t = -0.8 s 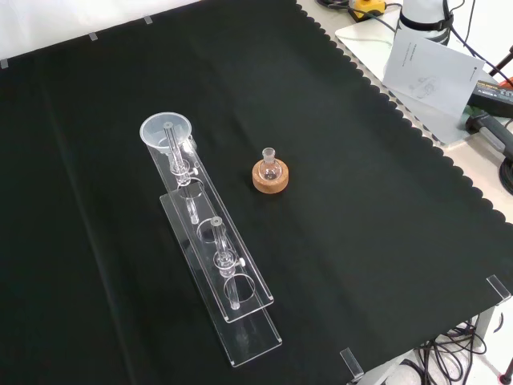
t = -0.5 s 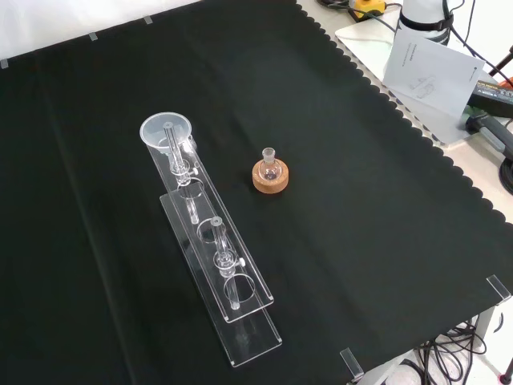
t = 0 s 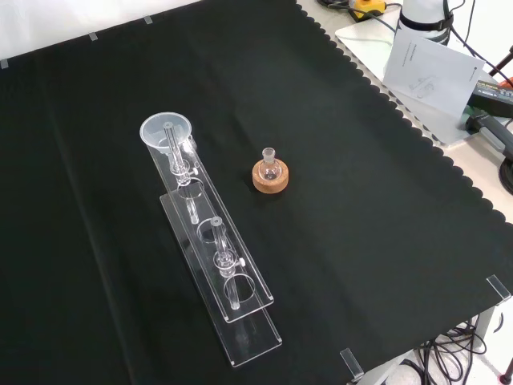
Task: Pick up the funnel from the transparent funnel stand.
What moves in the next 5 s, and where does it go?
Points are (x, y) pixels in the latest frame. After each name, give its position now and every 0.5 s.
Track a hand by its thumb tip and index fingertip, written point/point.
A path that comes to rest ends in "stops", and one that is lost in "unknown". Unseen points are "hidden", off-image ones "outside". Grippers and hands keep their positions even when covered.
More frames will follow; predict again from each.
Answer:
white five-fingered robot hand: outside outside outside (222, 17)/(156, 8) (214, 55)/(145, 43) (218, 87)/(142, 81) (220, 115)/(139, 118) (215, 126)/(133, 129) (213, 132)/(132, 138) (211, 138)/(132, 146) (208, 142)/(133, 150)

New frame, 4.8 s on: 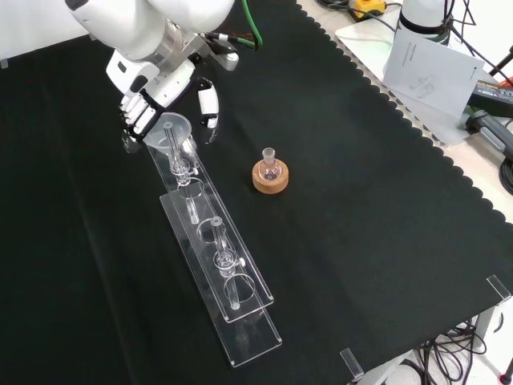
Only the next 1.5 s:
translucent plastic funnel: (167, 136) (170, 135) (172, 133) (168, 108)
white five-fingered robot hand: (209, 142)/(131, 151) (206, 141)/(135, 149) (203, 140)/(139, 147) (200, 120)/(133, 120)

